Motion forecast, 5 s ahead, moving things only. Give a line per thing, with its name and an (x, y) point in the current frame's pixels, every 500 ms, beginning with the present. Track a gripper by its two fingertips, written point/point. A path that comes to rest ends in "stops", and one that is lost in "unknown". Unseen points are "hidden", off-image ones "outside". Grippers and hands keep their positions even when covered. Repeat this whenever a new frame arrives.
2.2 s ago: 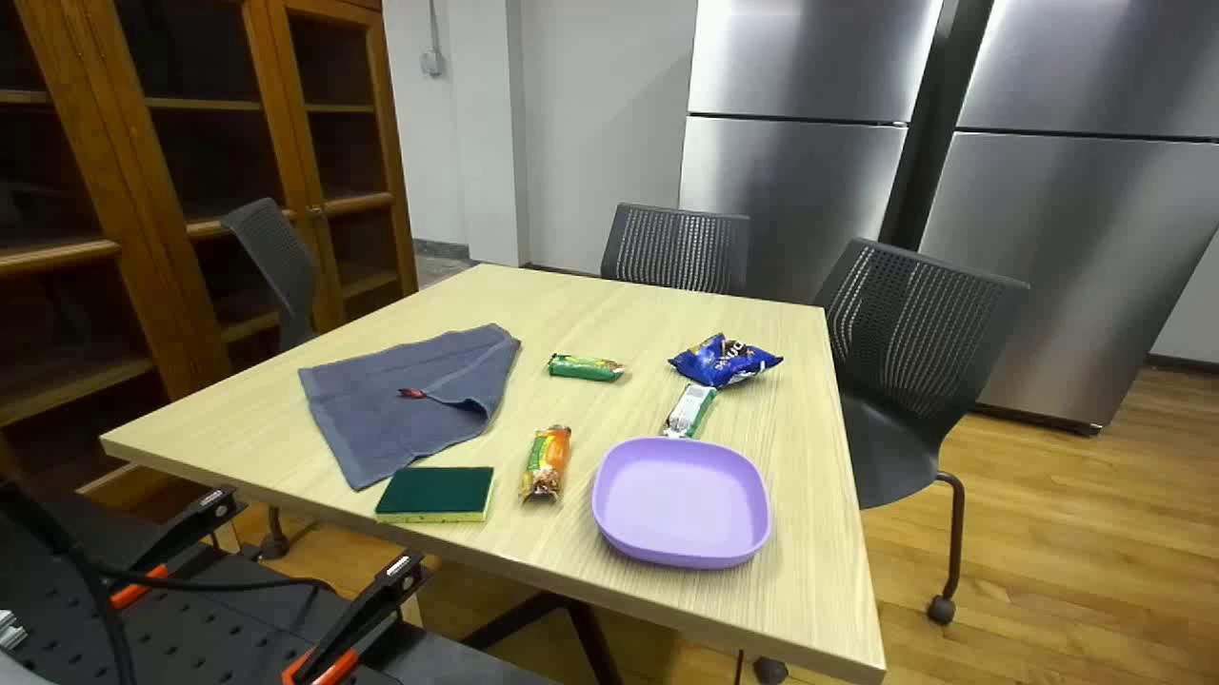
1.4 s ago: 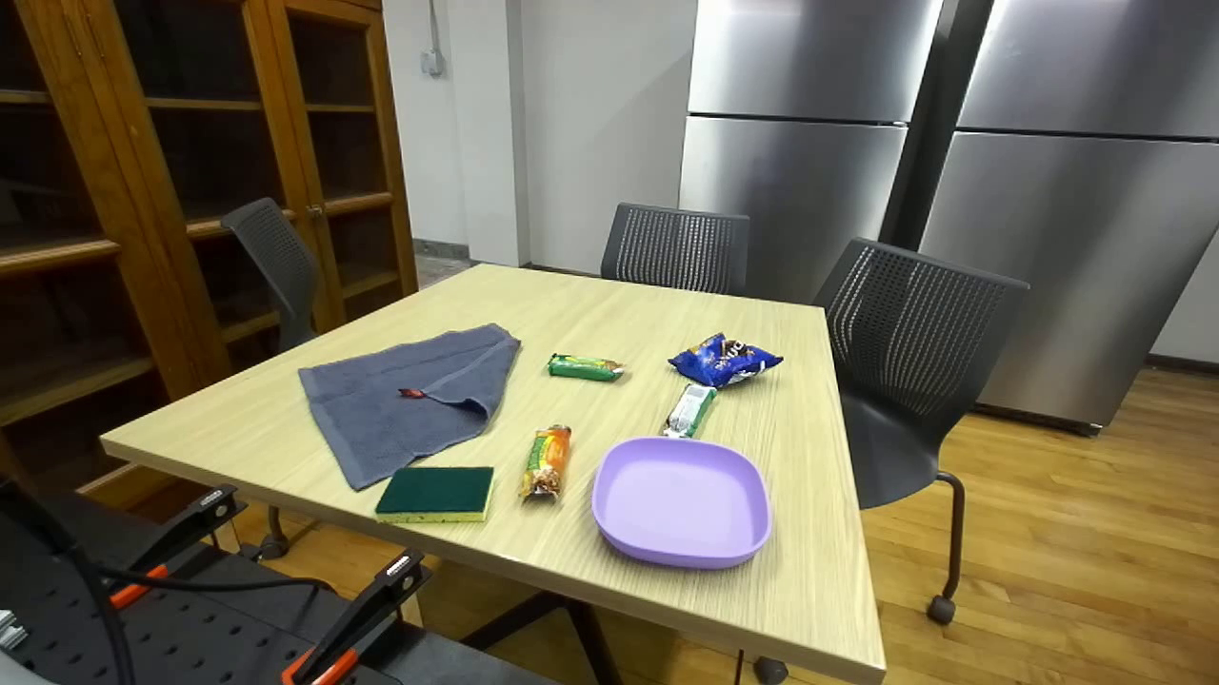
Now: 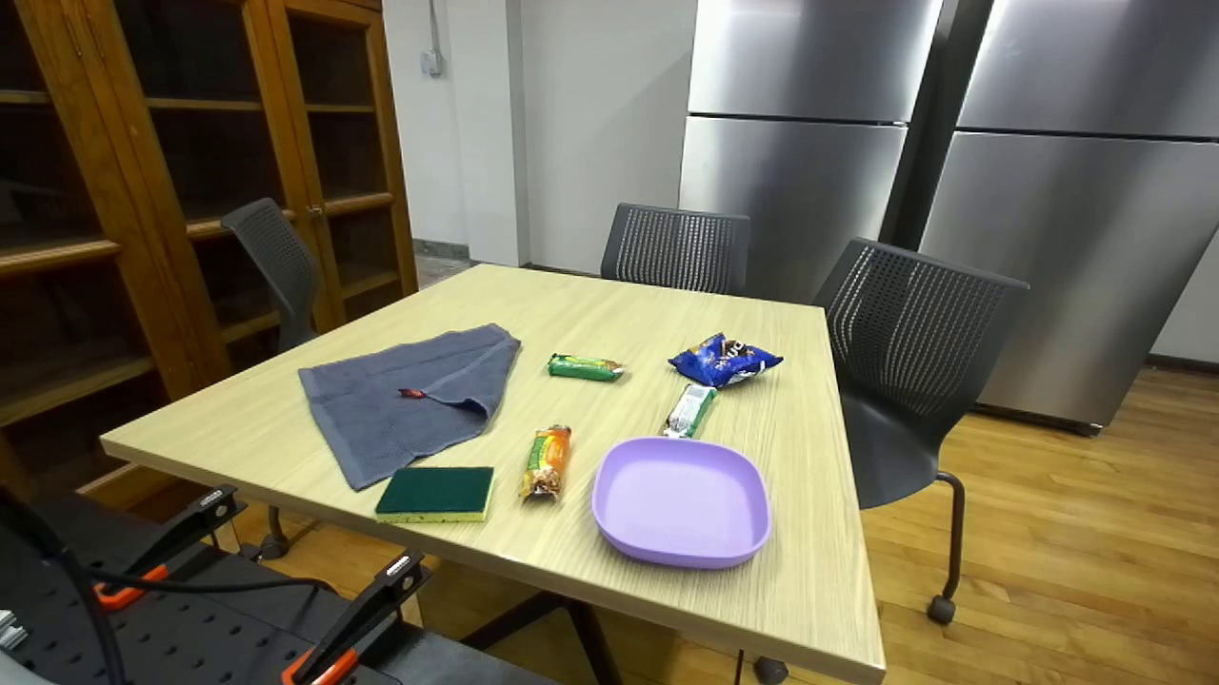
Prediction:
gripper: outside (532, 33)/(460, 40) (590, 92)/(522, 91) (617, 127)/(552, 123) (617, 127)/(552, 123) (616, 131)/(551, 126) (619, 144)/(557, 137) (641, 171)/(580, 163) (673, 197)/(614, 190) (698, 226)/(641, 217) (713, 257)/(660, 245)

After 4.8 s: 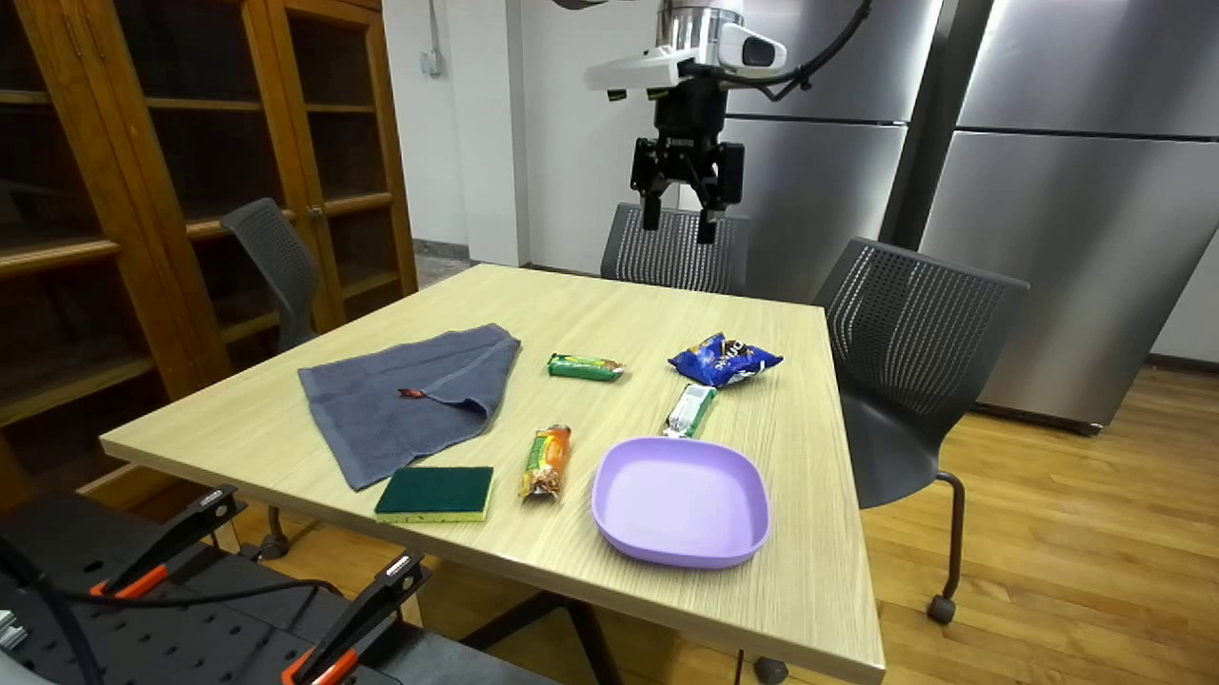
gripper: (707, 245)/(653, 233) (717, 276)/(664, 263) (718, 305)/(665, 293) (726, 322)/(671, 313) (727, 321)/(671, 312) (725, 324)/(670, 314) (720, 336)/(666, 326) (734, 355)/(678, 347) (746, 368)/(686, 362) (752, 381)/(688, 375) (751, 382)/(687, 377)

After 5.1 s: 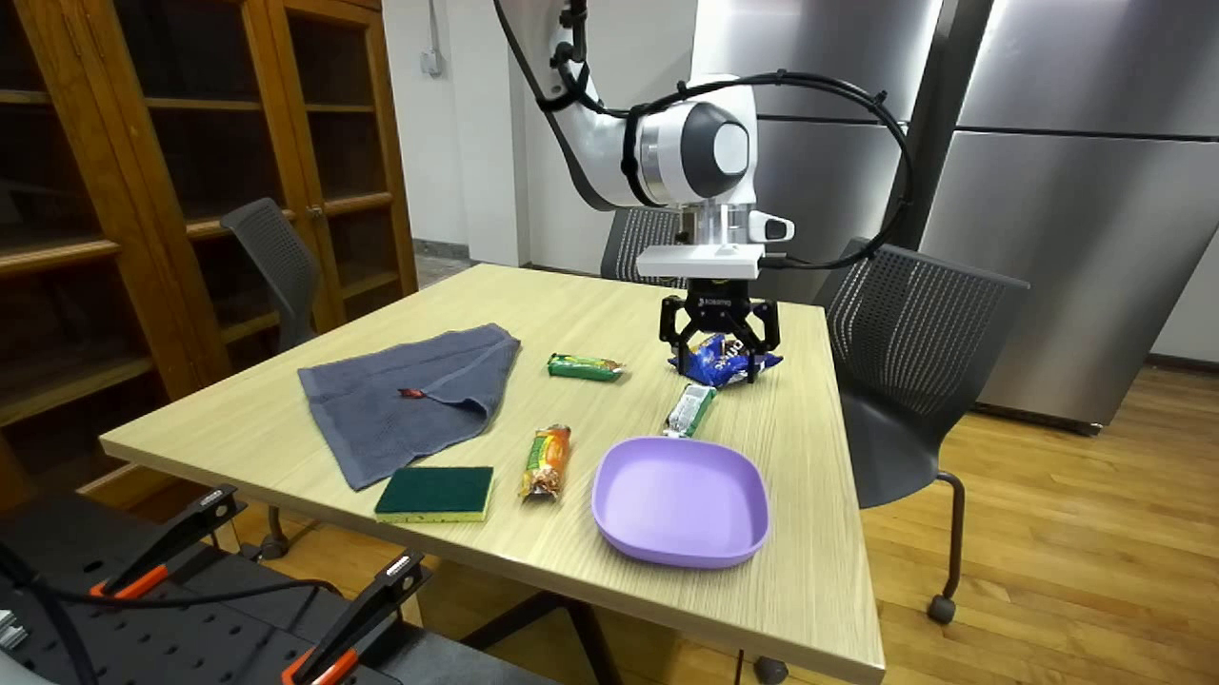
gripper: (751, 382)/(687, 377) (738, 373)/(677, 367) (722, 378)/(663, 369) (718, 387)/(661, 377) (719, 398)/(664, 385) (720, 403)/(664, 389) (716, 407)/(668, 396) (708, 409)/(682, 403) (711, 398)/(685, 392) stops

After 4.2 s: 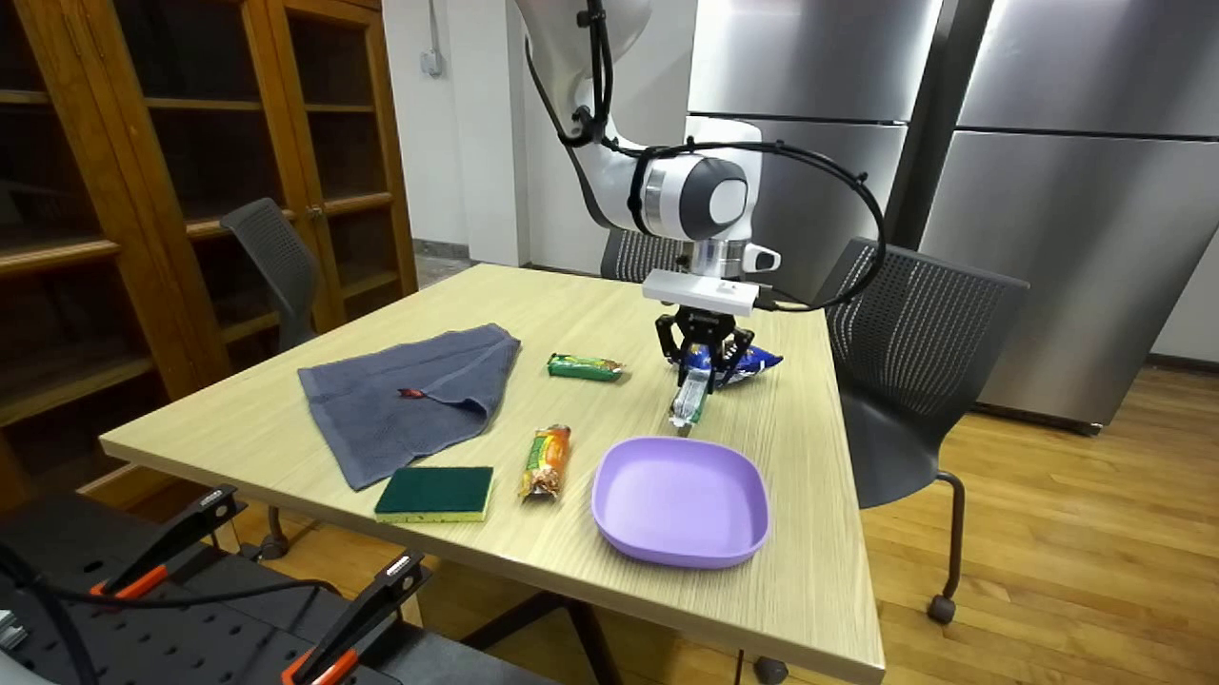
white and green snack bar: (691, 398) (694, 404) (697, 409) (699, 417) (707, 436) (716, 454) (705, 478) (705, 486) (710, 489) stops
gripper: (711, 394)/(684, 388) (706, 390)/(679, 385) (713, 392)/(684, 388) (720, 408)/(688, 406) (725, 425)/(693, 424) (735, 439)/(701, 438) (723, 462)/(688, 459) (722, 470)/(686, 467) (729, 473)/(693, 470) (736, 472)/(700, 470) (758, 465)/(685, 459)

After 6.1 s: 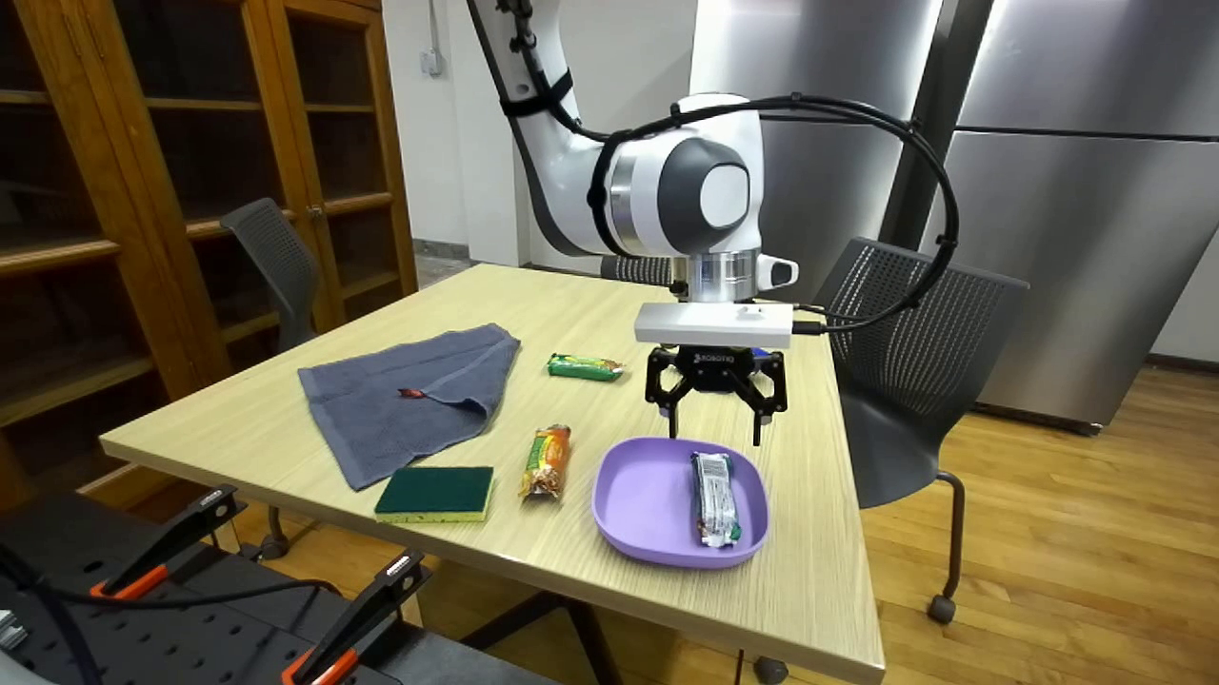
gripper: (754, 443)/(677, 439) (743, 435)/(669, 433) (714, 408)/(644, 406) (688, 376)/(623, 369) (654, 355)/(595, 343) (624, 352)/(574, 333) (610, 356)/(567, 333) (609, 355)/(566, 332) (608, 359)/(566, 335) (598, 357)/(565, 329) (587, 355)/(566, 325)

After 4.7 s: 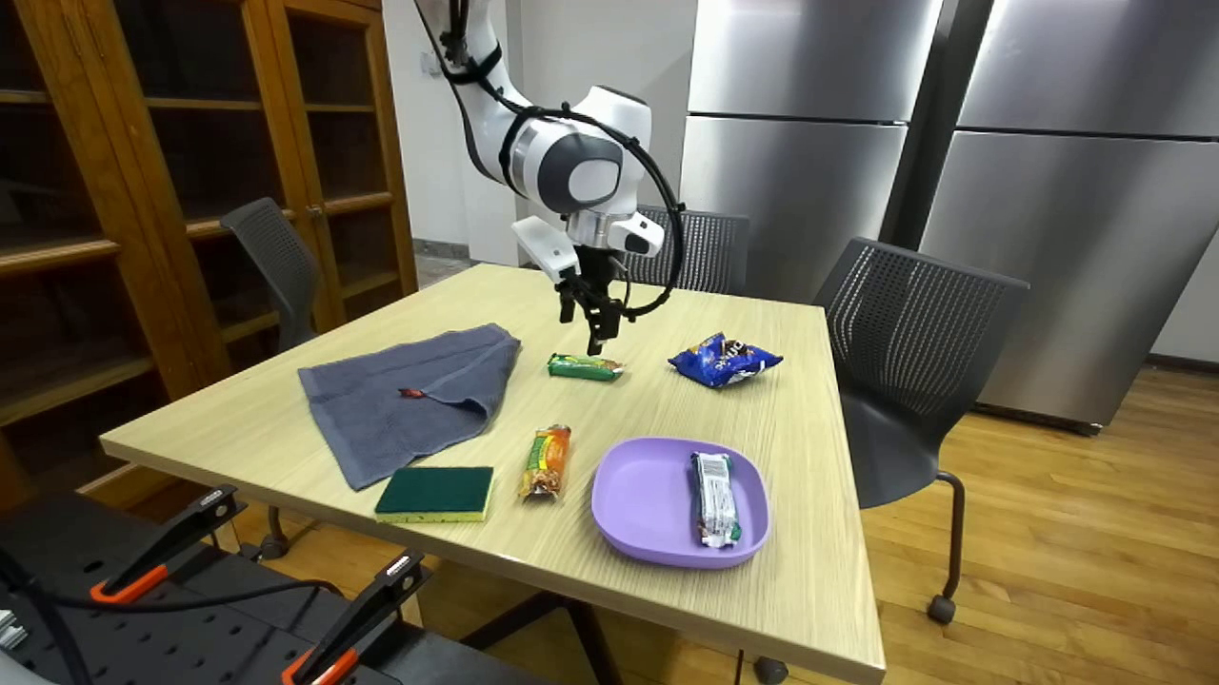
green granola bar: (585, 367) (585, 367) (585, 367) (585, 367) (585, 367) (585, 367) (585, 364) (585, 359) (585, 354) (591, 345) (603, 351)
gripper: (595, 355)/(566, 326) (586, 356)/(567, 326) (588, 358)/(576, 328) (589, 363)/(580, 334) (587, 369)/(580, 340) (586, 375)/(580, 346) (585, 378)/(581, 353) (585, 371)/(584, 361) (587, 364)/(584, 353) (596, 355)/(589, 345) (611, 361)/(600, 352)

